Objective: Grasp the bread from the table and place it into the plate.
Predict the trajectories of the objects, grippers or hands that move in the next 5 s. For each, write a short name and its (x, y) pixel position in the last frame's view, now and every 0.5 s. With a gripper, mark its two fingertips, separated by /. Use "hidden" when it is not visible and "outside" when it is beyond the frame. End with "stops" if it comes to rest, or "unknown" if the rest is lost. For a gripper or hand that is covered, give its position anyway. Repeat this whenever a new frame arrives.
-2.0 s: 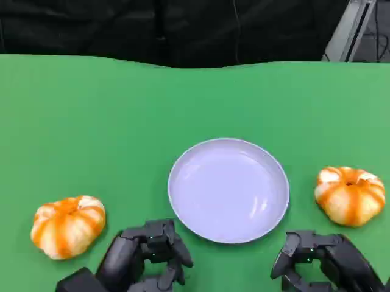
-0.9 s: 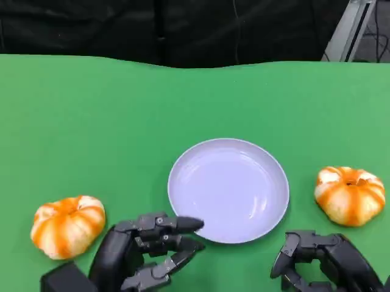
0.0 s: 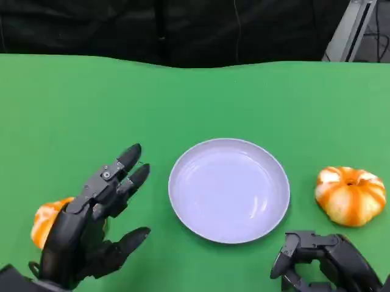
orange-striped round bread: (68, 227) (68, 227) (68, 227) (67, 225) (66, 224) (66, 223) (67, 223) (72, 221) (92, 209) (130, 191) (175, 185)
left gripper: (149, 229)/(140, 145) (119, 237)/(105, 157) (94, 244)/(78, 169) (88, 246)/(79, 183) (82, 248)/(80, 194) (79, 245)/(83, 195) (81, 246)/(83, 199) (88, 246)/(84, 205) (106, 236)/(101, 195) (142, 220)/(138, 176) (184, 214)/(184, 170)

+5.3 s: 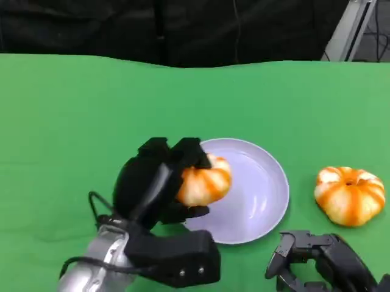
orange-striped round bread: (202, 181) (216, 179) (218, 182) (220, 191) (221, 200) (220, 206) stops
left gripper: (209, 210)/(211, 167) (221, 206)/(228, 165) (220, 209)/(231, 169) (219, 209)/(237, 169) (225, 198)/(241, 155) (228, 178)/(236, 130) (196, 188)/(204, 135) (167, 208)/(176, 150) (169, 248)/(172, 189) (182, 255)/(184, 208) (176, 256)/(194, 235)

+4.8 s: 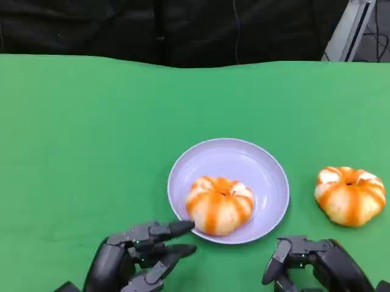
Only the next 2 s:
left gripper: (179, 255)/(194, 224) (171, 257)/(194, 251) (171, 259)/(194, 263) (175, 261)/(194, 265) (176, 262)/(195, 265)

